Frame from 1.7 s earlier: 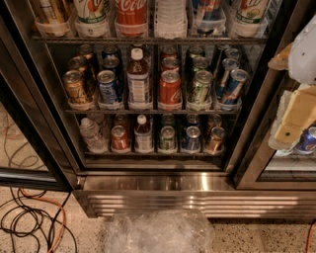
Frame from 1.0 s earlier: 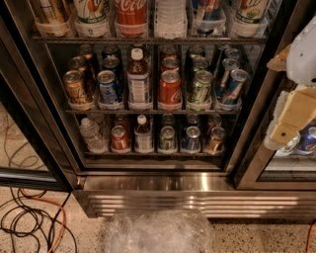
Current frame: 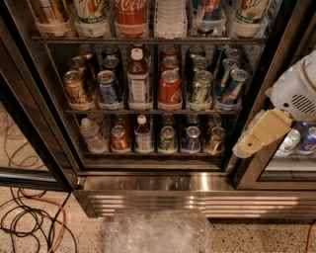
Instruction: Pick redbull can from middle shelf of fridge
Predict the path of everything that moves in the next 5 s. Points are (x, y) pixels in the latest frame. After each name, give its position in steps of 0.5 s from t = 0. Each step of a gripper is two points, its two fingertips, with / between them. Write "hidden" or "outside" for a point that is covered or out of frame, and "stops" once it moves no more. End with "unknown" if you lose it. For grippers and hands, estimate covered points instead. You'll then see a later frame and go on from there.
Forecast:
robot gripper: (239, 153)/(242, 141) (231, 150)/(235, 138) (223, 146)/(228, 135) (222, 138)/(226, 128) (218, 131)/(223, 123) (212, 129)/(217, 121) (206, 129)/(212, 120) (200, 127)/(207, 119) (201, 124)/(208, 117) (200, 121)/(208, 115) (200, 119)/(212, 111)

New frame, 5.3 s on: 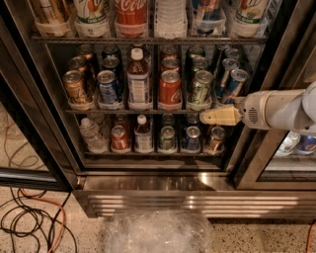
blue and silver Red Bull can: (234, 88) (234, 88) (234, 88) (234, 88) (234, 88) (233, 88) (233, 88) (230, 88) (230, 88) (227, 88) (226, 87)
robot gripper: (201, 118)/(216, 108) (205, 114)/(224, 104) (207, 111)/(229, 101) (206, 110)/(233, 99) (205, 109)/(236, 97) (205, 108)/(237, 96) (204, 108)/(238, 94) (206, 104)/(239, 90) (210, 101)/(238, 90) (214, 99)/(236, 90) (215, 99)/(236, 90)

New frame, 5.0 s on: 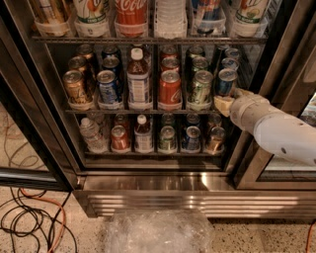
blue and silver Red Bull can: (226, 87) (225, 87) (224, 86) (224, 86) (223, 86) (223, 86) (223, 85) (226, 74) (229, 66) (231, 67) (238, 71)
blue and silver Red Bull can: (226, 77) (225, 76) (224, 75) (224, 75) (223, 75) (222, 75) (222, 75) (221, 78) (221, 83) stops
robot gripper: (215, 99)/(236, 90) (214, 98)/(235, 90) (213, 95)/(234, 88) (204, 87)/(239, 78) (207, 87)/(236, 78) (209, 86)/(234, 78) (210, 85)/(234, 78) (211, 69)/(237, 65) (213, 56)/(241, 54) (216, 58)/(244, 56) (224, 61)/(251, 61)

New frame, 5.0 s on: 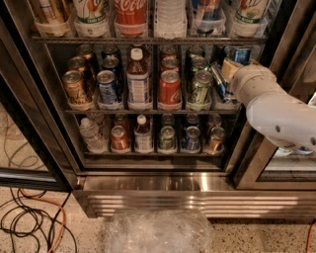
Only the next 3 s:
blue and silver Red Bull can: (238, 71) (240, 71) (244, 79) (246, 89) (243, 96) (239, 103) (225, 108)
robot gripper: (224, 61)/(251, 61) (226, 61)/(253, 60) (229, 69)/(256, 68) (230, 80)/(256, 78) (227, 87)/(252, 84) (223, 94)/(248, 90) (208, 99)/(231, 94)

